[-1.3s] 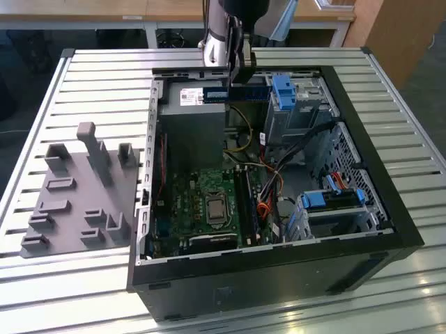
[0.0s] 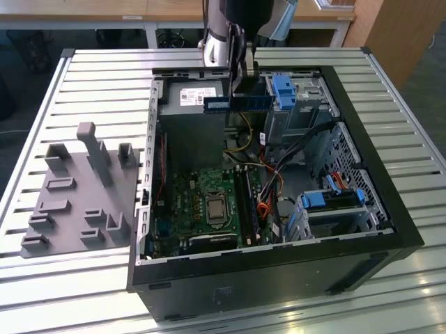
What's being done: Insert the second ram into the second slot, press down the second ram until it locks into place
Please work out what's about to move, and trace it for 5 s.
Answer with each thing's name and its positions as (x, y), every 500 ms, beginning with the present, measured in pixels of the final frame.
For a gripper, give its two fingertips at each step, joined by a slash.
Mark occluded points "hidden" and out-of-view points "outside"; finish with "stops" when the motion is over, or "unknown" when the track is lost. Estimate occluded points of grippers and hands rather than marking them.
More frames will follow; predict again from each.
blue RAM stick: (238, 104) (239, 105) (239, 106) (239, 107) (239, 108) (240, 110) (241, 112) (241, 114) (242, 116) stops
black two-finger gripper: (236, 106)/(236, 103) (236, 107)/(236, 104) (237, 108)/(237, 105) (237, 109)/(237, 106) (237, 110)/(237, 107) (238, 112)/(238, 109) (238, 114)/(238, 111) (239, 116)/(239, 113) stops

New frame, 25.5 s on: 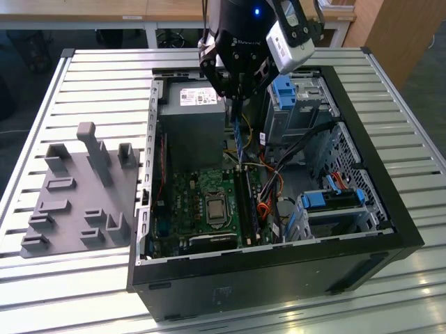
blue RAM stick: (236, 127) (236, 129) (236, 132) (237, 134) (238, 137) (239, 139) (239, 141) (239, 143) stops
black two-finger gripper: (233, 118)/(238, 118) (233, 120)/(238, 120) (233, 123)/(238, 123) (234, 125)/(239, 125) (236, 127)/(240, 127) (236, 129)/(240, 129) (236, 131)/(240, 131) (236, 132)/(240, 132) stops

